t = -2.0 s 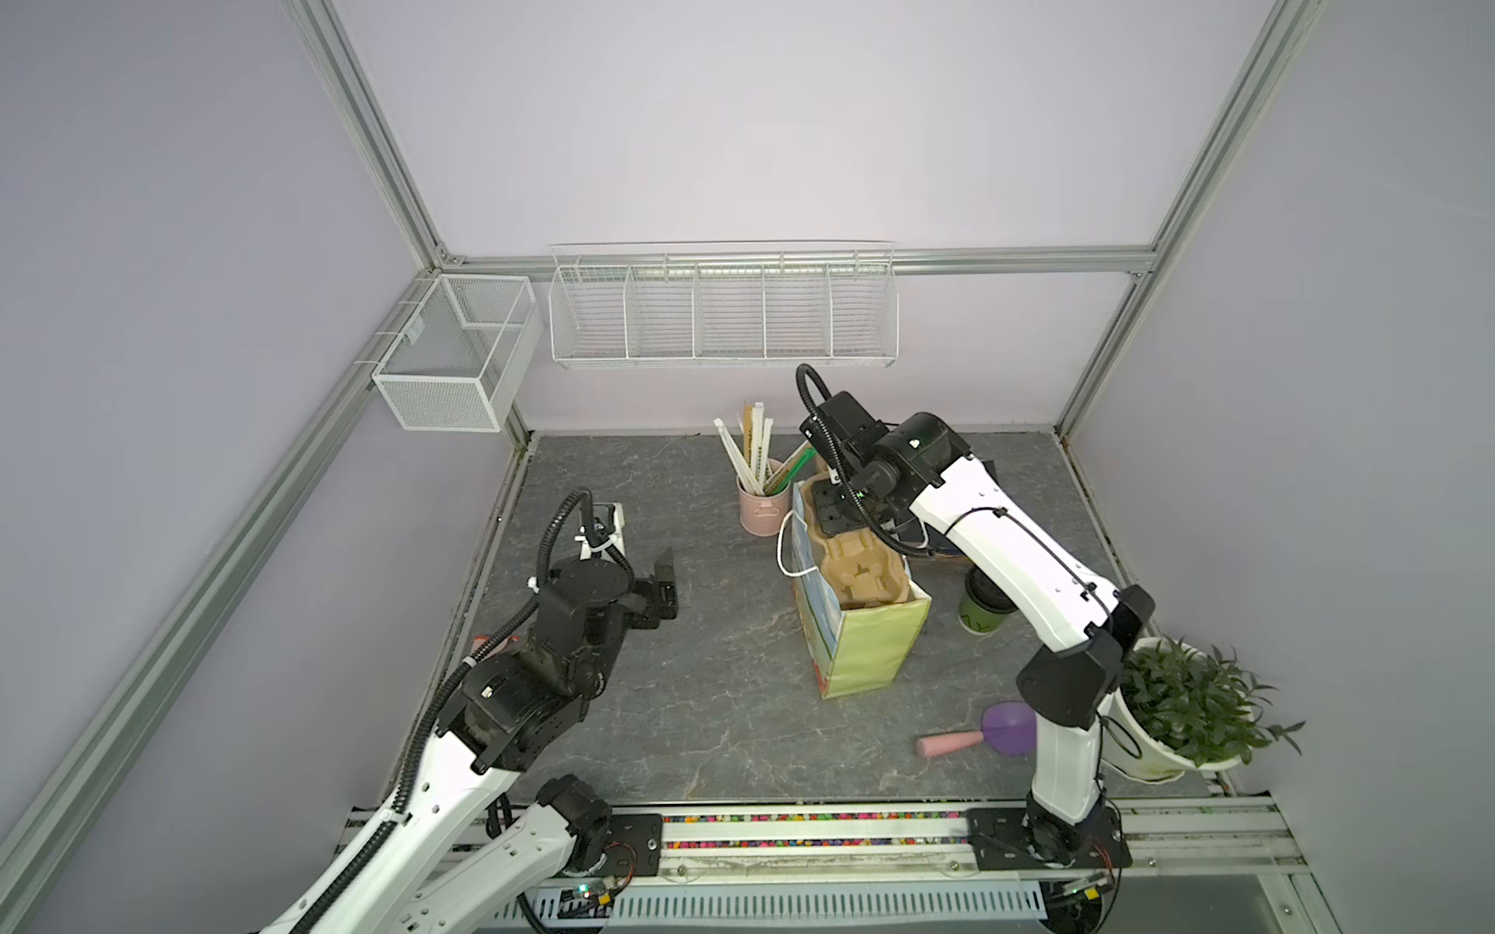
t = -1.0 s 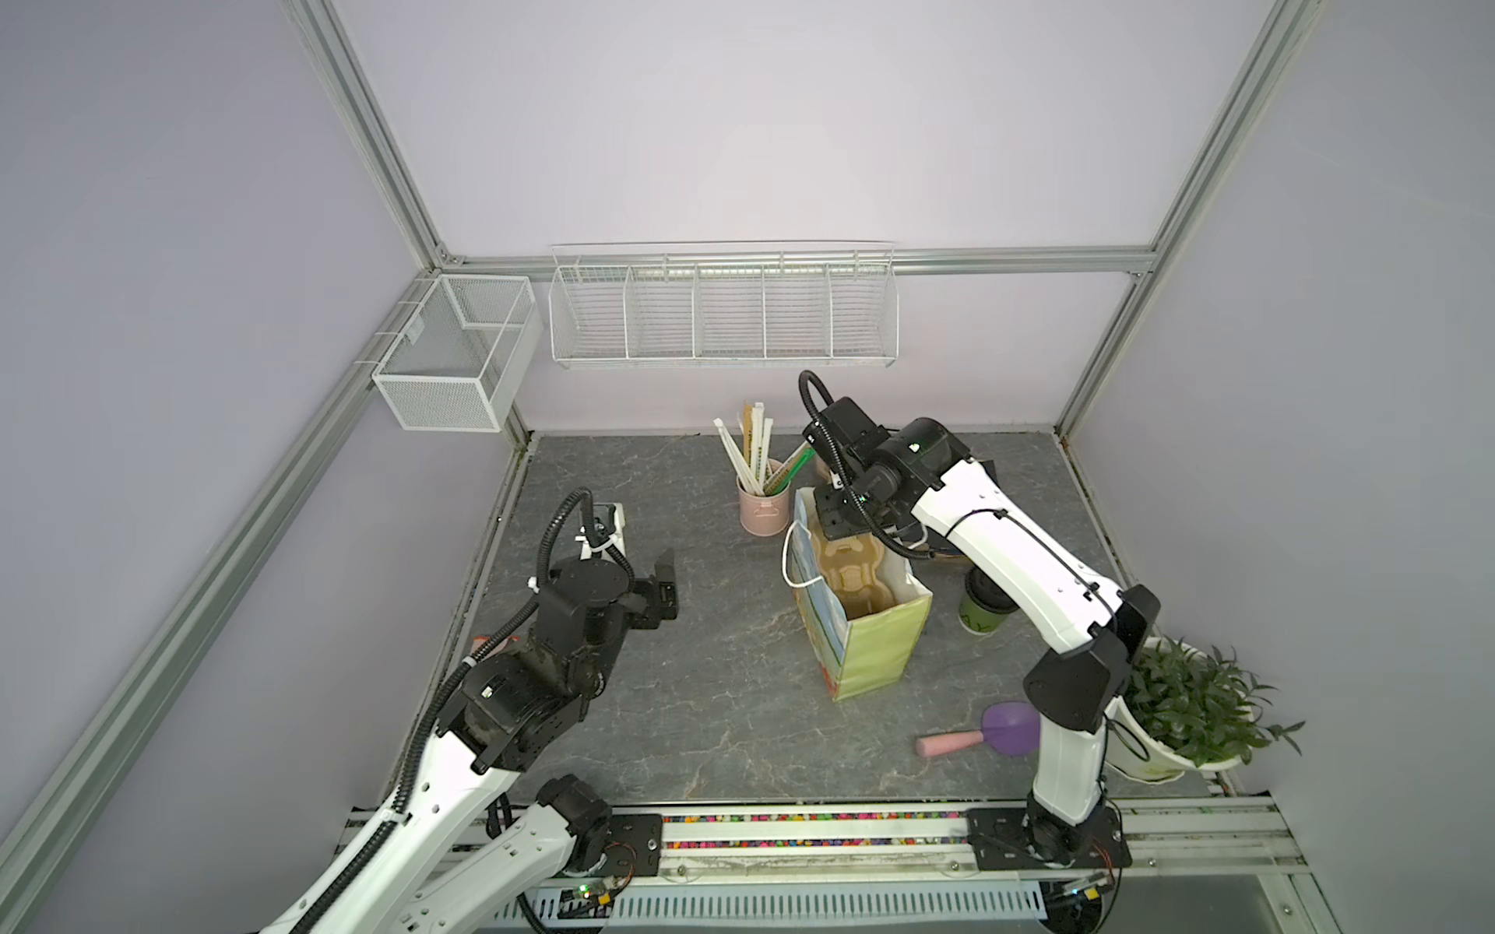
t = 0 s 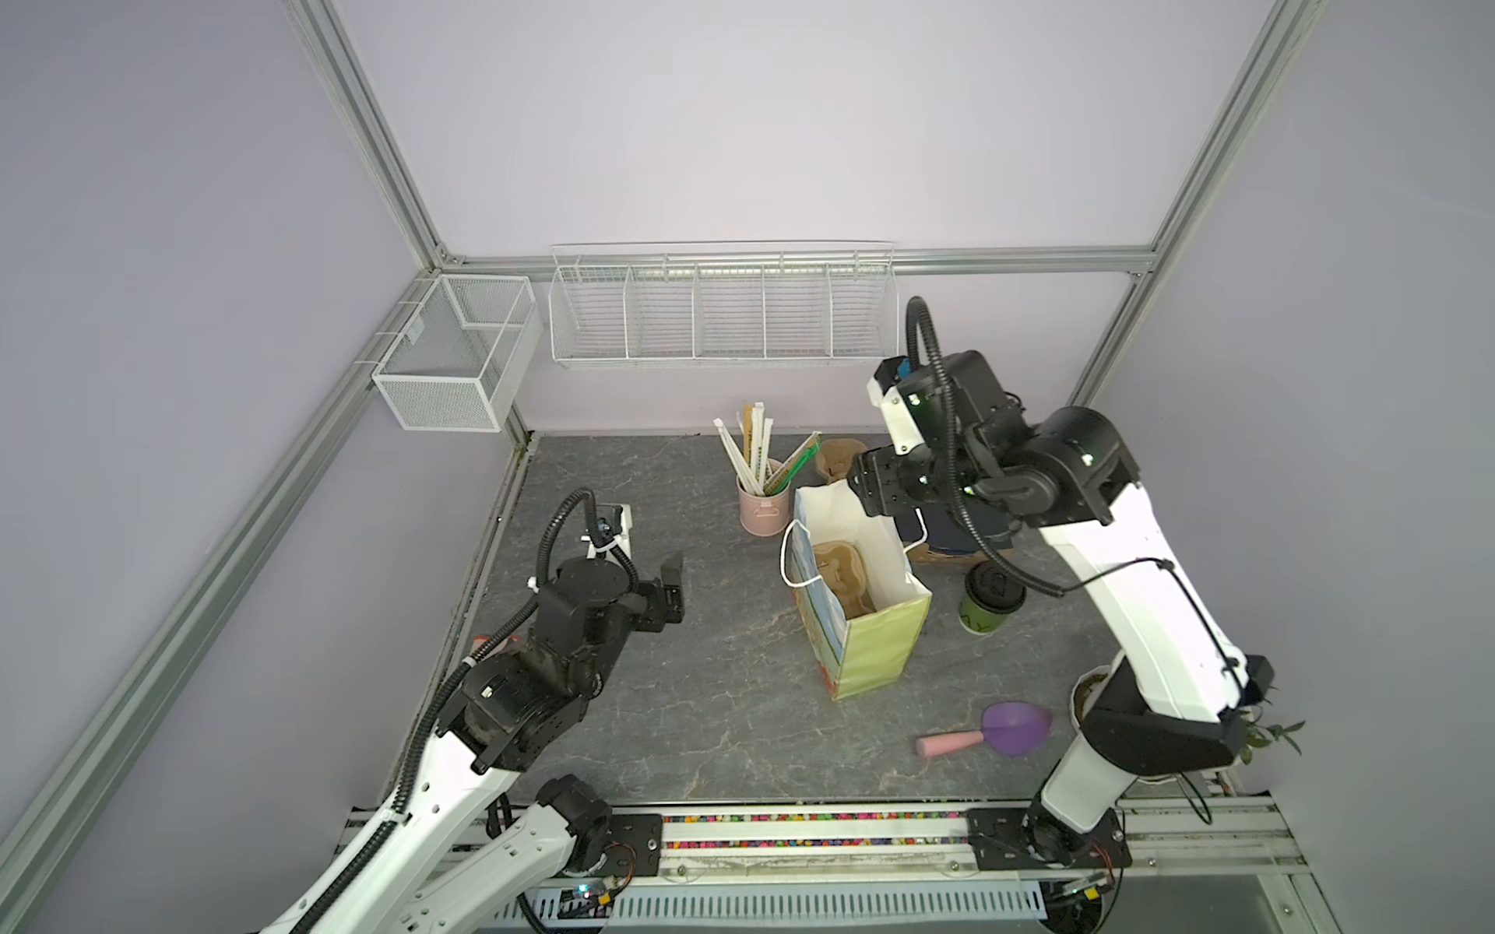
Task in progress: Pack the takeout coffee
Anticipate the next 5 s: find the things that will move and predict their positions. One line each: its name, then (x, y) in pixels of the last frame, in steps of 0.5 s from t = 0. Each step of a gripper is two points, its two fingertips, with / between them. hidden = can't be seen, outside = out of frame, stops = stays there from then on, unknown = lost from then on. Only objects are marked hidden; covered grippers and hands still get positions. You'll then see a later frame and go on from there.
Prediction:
printed paper gift bag: (857, 593) (857, 593) (857, 593) (863, 576) (868, 559) stops
robot's left gripper: (610, 554)/(679, 558) (701, 545)/(756, 556) (772, 523)/(805, 530) (804, 520)/(805, 520) (775, 472)/(777, 472) (766, 459)/(770, 459) (684, 474)/(730, 472) (700, 533)/(741, 526) (738, 543)/(777, 535) stops
robot's right gripper: (851, 479)/(898, 466) (916, 519)/(963, 506) (927, 502)/(951, 497) (915, 493)/(918, 493) (905, 450)/(908, 450) (886, 442)/(918, 441) (985, 439)/(1052, 445) (1006, 579)/(1068, 594) (979, 573)/(1036, 587) (970, 571)/(1029, 586) (971, 573)/(1024, 586)

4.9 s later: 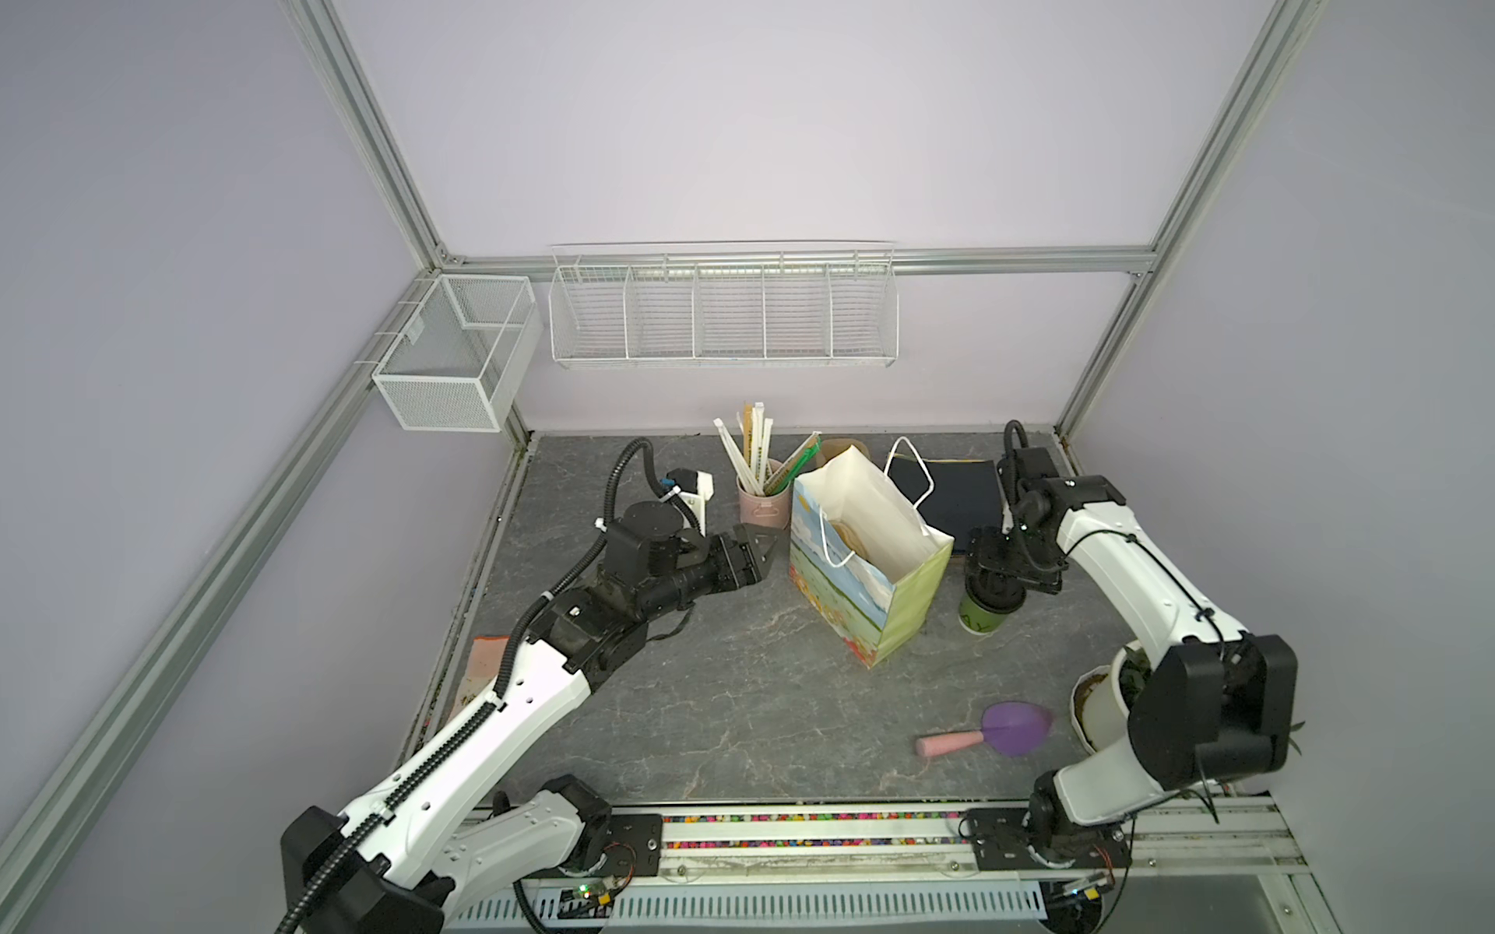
green coffee cup with black lid: (990, 598) (990, 598) (990, 598) (990, 598) (992, 593) (999, 581) (1009, 565) (1009, 567) (1009, 565) (1004, 550) (997, 536)
robot's left gripper: (742, 546)/(782, 536) (743, 548)/(783, 538) (776, 552)/(814, 544) (793, 529)/(823, 517) (819, 517)/(828, 514) (820, 521)/(821, 520) (801, 511)/(802, 510) (803, 515)/(829, 509) (812, 525)/(827, 523) (805, 511)/(806, 510) (793, 500)/(801, 499)
robot's right gripper: (971, 571)/(1024, 584) (973, 576)/(1019, 587) (975, 577)/(1019, 588) (977, 577)/(1019, 587) (979, 576)/(1021, 587) (988, 571)/(1030, 582) (1009, 550)/(1053, 562) (1009, 554)/(1054, 564) (1009, 553)/(1054, 564) (1017, 539)/(1062, 549) (1017, 525)/(1064, 528)

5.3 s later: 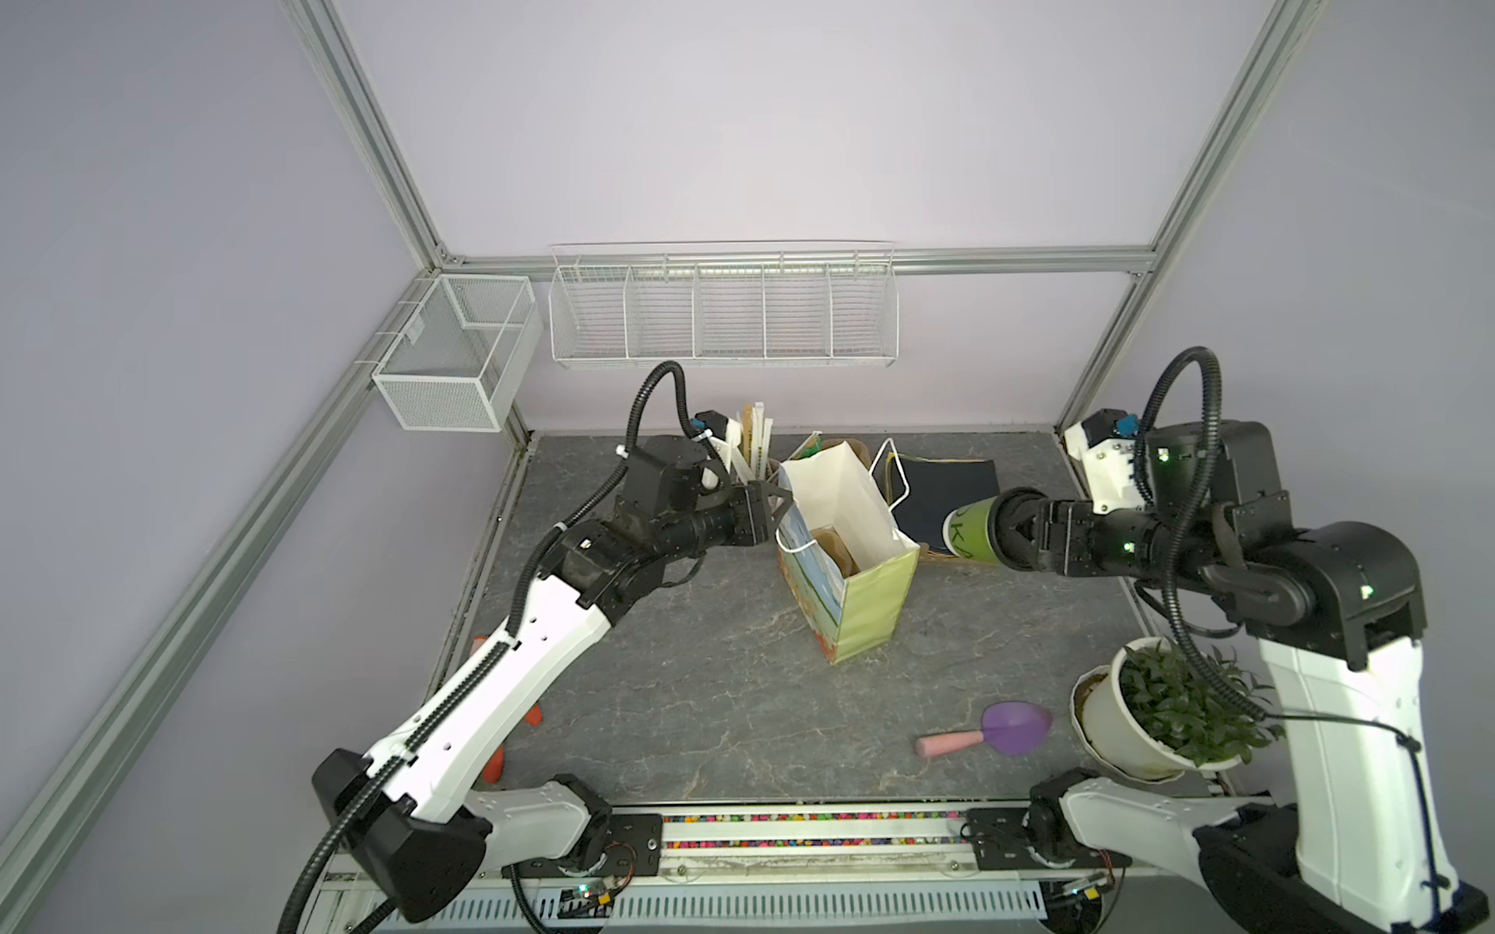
green coffee cup with black lid: (993, 530) (933, 512) (879, 508) (863, 524) (854, 538) (850, 552) (850, 557) (856, 562) hidden hidden hidden
robot's left gripper: (760, 499)/(790, 498) (637, 499)/(699, 500) (617, 515)/(682, 515) (619, 516)/(684, 517) (620, 516)/(685, 518) (621, 516)/(686, 518) stops
robot's right gripper: (1007, 526)/(1052, 526) (943, 508)/(986, 498) (877, 506)/(920, 490) (851, 521)/(890, 503) (842, 533)/(879, 514) (832, 550)/(867, 531) (839, 568)/(874, 549) (845, 575)/(881, 560) (842, 575)/(877, 562) (838, 583)/(873, 569) (840, 587)/(874, 575)

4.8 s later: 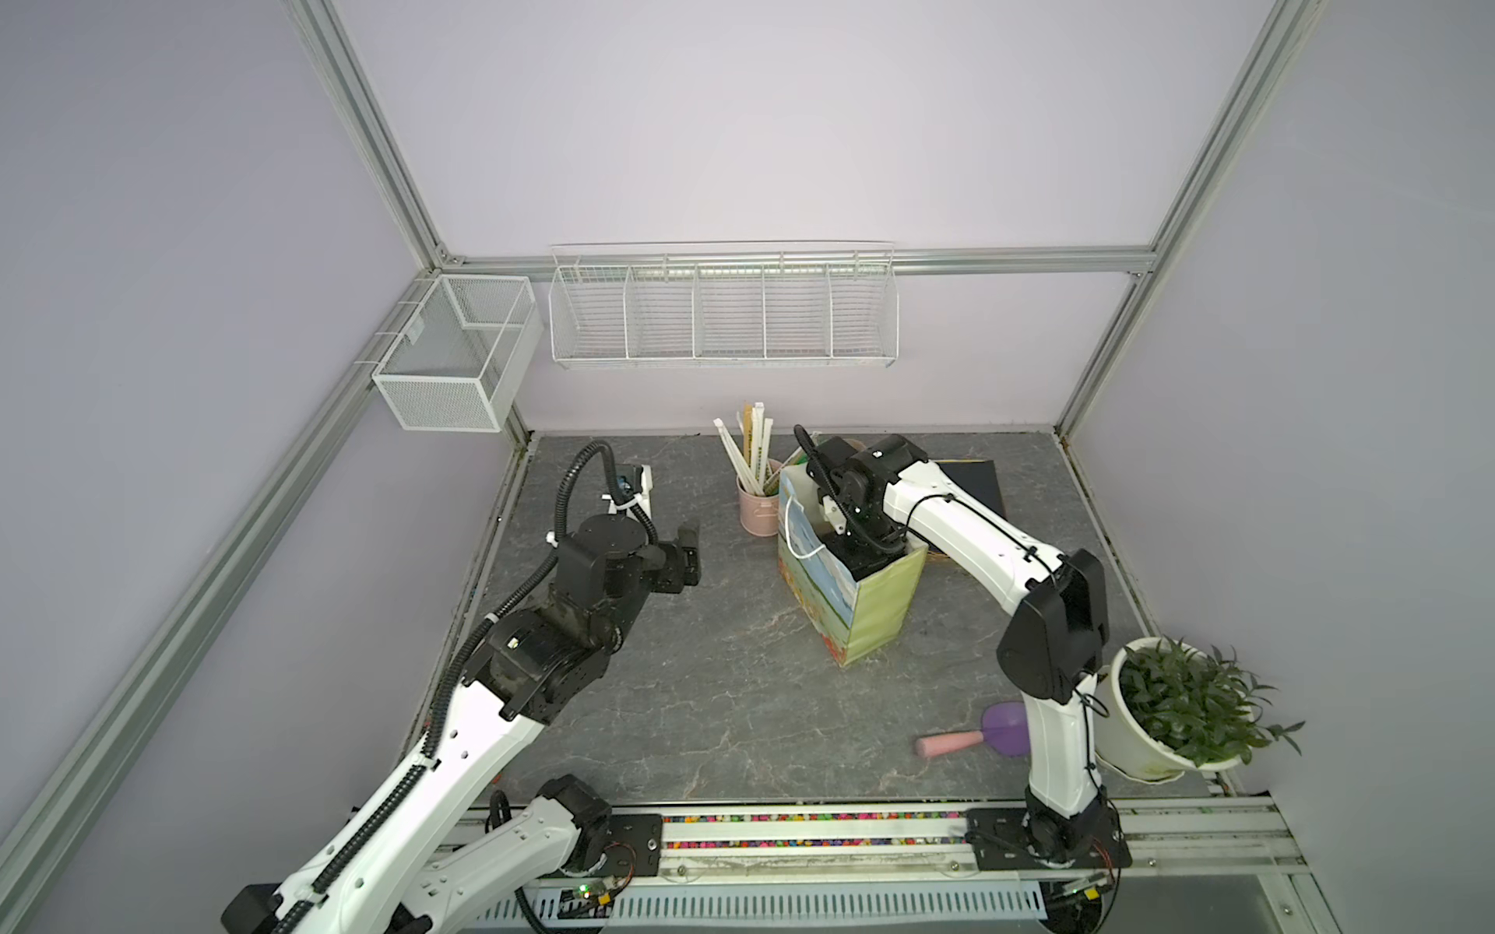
printed paper gift bag: (848, 560) (848, 560) (848, 560) (849, 554) (858, 552) (865, 553) (870, 550) stops
robot's left gripper: (631, 518)/(696, 522) (634, 520)/(698, 524) (635, 520)/(699, 524) (637, 521)/(700, 527) (638, 522)/(702, 528) (641, 525)/(705, 533) (644, 527)/(708, 534) (651, 529)/(714, 538) (654, 505)/(714, 504) (717, 465)/(753, 460) (713, 452)/(734, 449)
robot's right gripper: (838, 585)/(873, 572) (841, 588)/(875, 577) (841, 587)/(875, 576) (838, 580)/(880, 565) (831, 569)/(882, 549) (832, 561)/(884, 541) (830, 532)/(882, 513) (845, 482)/(901, 463) (934, 497)/(995, 478) (945, 551)/(1003, 532) (961, 570)/(1017, 550)

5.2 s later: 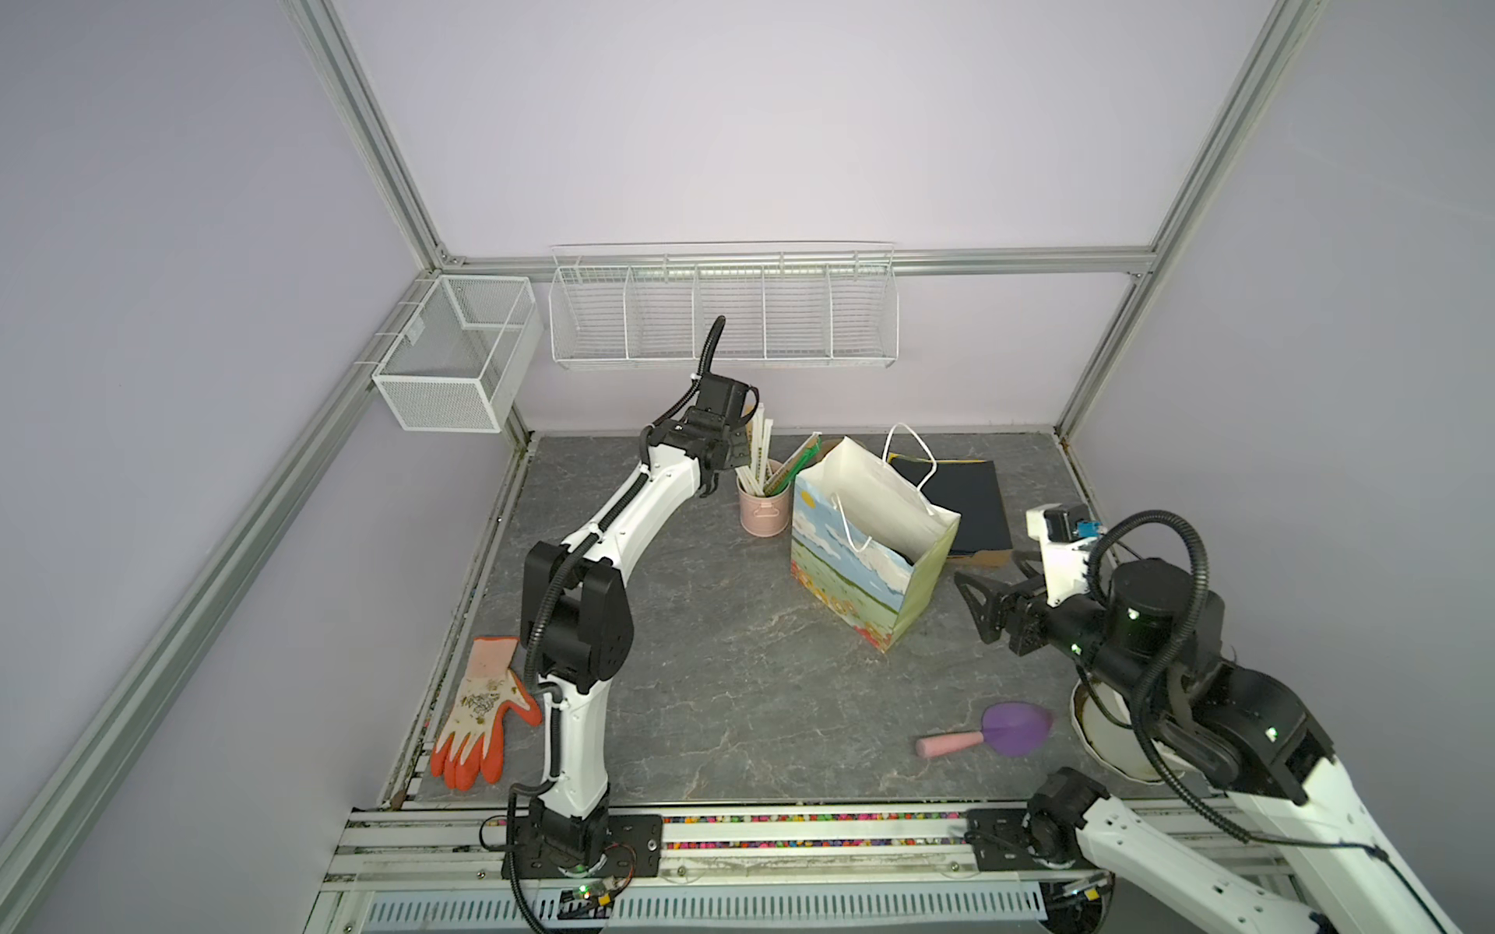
robot's left gripper: (715, 448)/(731, 446) (723, 445)/(733, 443) (731, 439)/(733, 439) (729, 431)/(731, 431) (719, 412)/(721, 411) (717, 409)/(719, 409) (716, 384)/(718, 384) (726, 411)/(728, 411) (727, 419)/(732, 419) (728, 424)/(731, 424) (719, 398)/(721, 398)

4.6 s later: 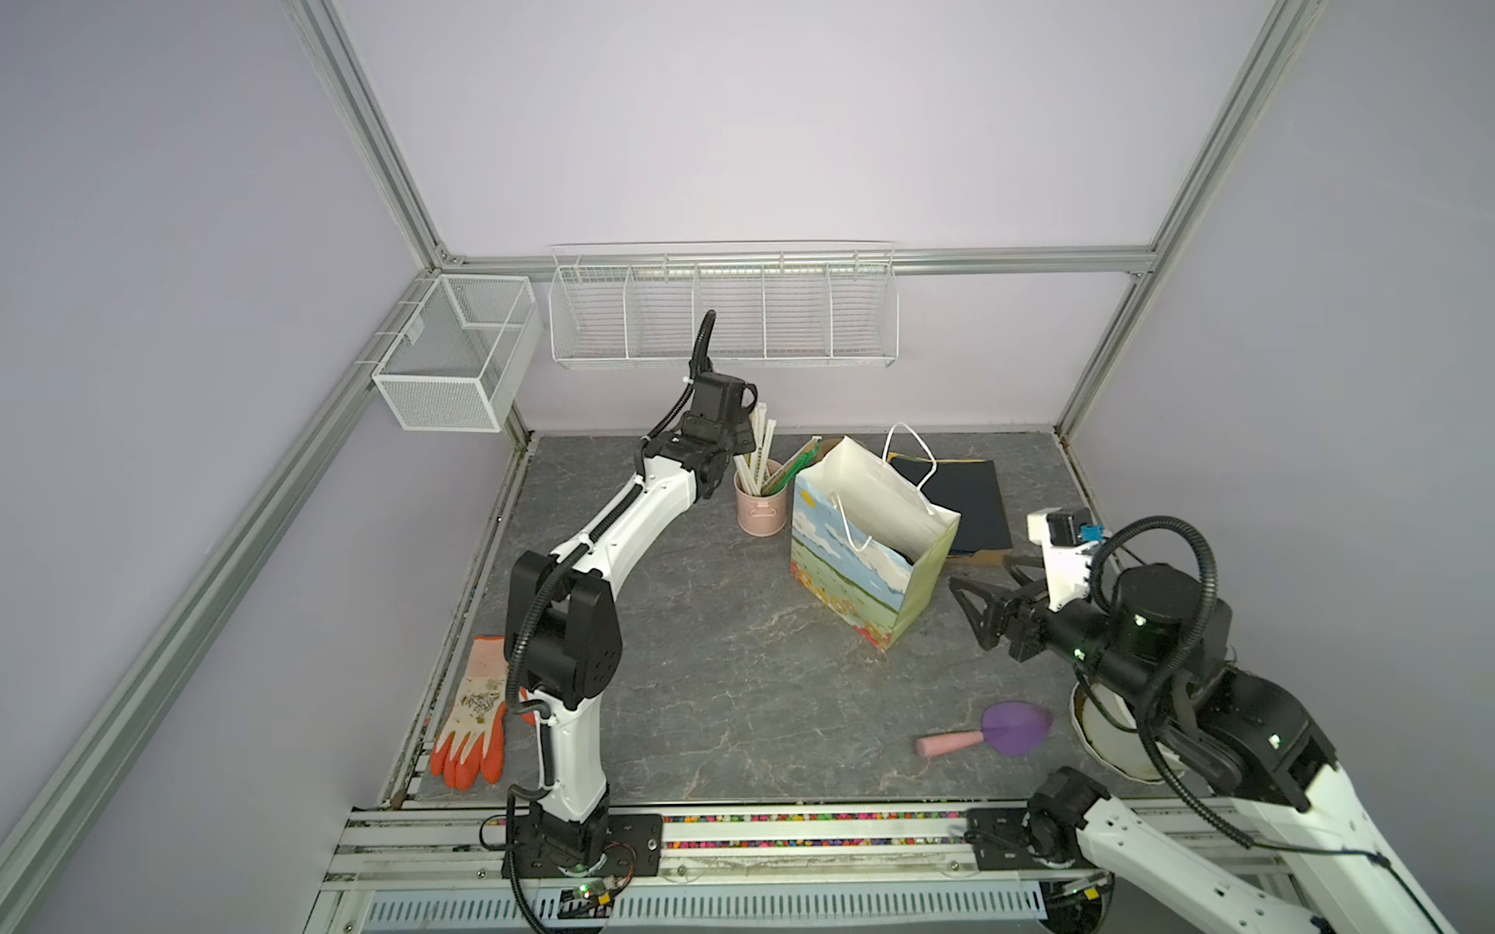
white wrapped straw: (745, 460) (758, 441) (789, 426) (822, 420) hidden hidden hidden hidden hidden hidden hidden
robot's left gripper: (728, 425)/(730, 424) (715, 388)/(718, 387) (778, 372)/(781, 372) (824, 406)/(826, 406) (859, 446)/(861, 447) (855, 458)/(874, 465) (826, 411)/(884, 431) (670, 436)/(743, 443) (655, 481)/(725, 489) (660, 478)/(729, 487) (668, 480)/(736, 490)
robot's right gripper: (950, 580)/(1001, 560) (950, 580)/(1001, 560) (959, 565)/(1016, 552) (970, 562)/(1027, 554) (972, 566)/(1029, 559) (969, 569)/(1024, 560) (968, 558)/(1026, 553) (999, 503)/(1054, 527) (964, 502)/(1010, 529) (943, 504)/(980, 523) (946, 512)/(964, 520)

